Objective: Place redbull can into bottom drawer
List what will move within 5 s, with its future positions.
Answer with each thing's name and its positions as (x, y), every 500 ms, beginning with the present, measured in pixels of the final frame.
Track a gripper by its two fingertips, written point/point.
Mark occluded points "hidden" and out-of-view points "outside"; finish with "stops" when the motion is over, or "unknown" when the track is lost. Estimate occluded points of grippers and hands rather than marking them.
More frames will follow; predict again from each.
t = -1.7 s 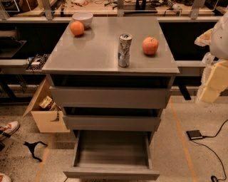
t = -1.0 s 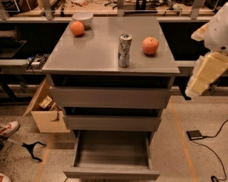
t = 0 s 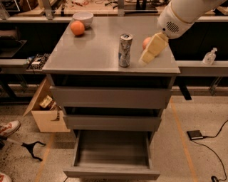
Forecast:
silver Red Bull can: (124, 50) (124, 50) (124, 50) (124, 50) (124, 50) (124, 51) (123, 52) (121, 55) (119, 63) (118, 70) (116, 85)
robot gripper with yellow fingers: (141, 64)/(154, 29) (132, 61)/(144, 29) (122, 59)/(135, 29) (117, 58)/(129, 29) (114, 57)/(125, 30) (113, 56)/(122, 33) (116, 55)/(121, 39) (116, 56)/(120, 44) (115, 66)/(118, 52) (113, 73)/(117, 59) (111, 88)/(115, 75)

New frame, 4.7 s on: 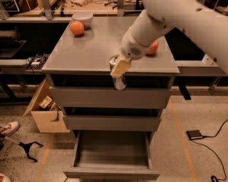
silver Red Bull can: (118, 73) (116, 91) (113, 110) (112, 122) (112, 123) (110, 136) (107, 149) (105, 147) (103, 146) (101, 146) (98, 146)
robot gripper with yellow fingers: (113, 75)/(116, 61) (110, 94)/(114, 81) (108, 112)/(111, 101) (106, 124)/(109, 114) (106, 125)/(109, 115) (103, 138)/(107, 128) (101, 150)/(104, 141) (99, 148)/(103, 140) (97, 147)/(101, 140) (96, 147)/(99, 139) (93, 147)/(96, 140)

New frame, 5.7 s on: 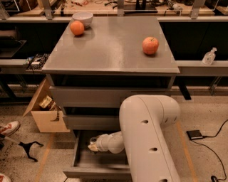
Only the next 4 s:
silver Red Bull can: (94, 145) (94, 147) (94, 150) (95, 152) stops
robot gripper with yellow fingers: (89, 148)/(93, 140) (89, 149)/(93, 141) (89, 153)/(93, 145) (90, 155)/(93, 147) (91, 157)/(94, 148) (91, 157)/(94, 148) (90, 157)/(93, 147) (90, 160)/(96, 144) (92, 165)/(103, 138)

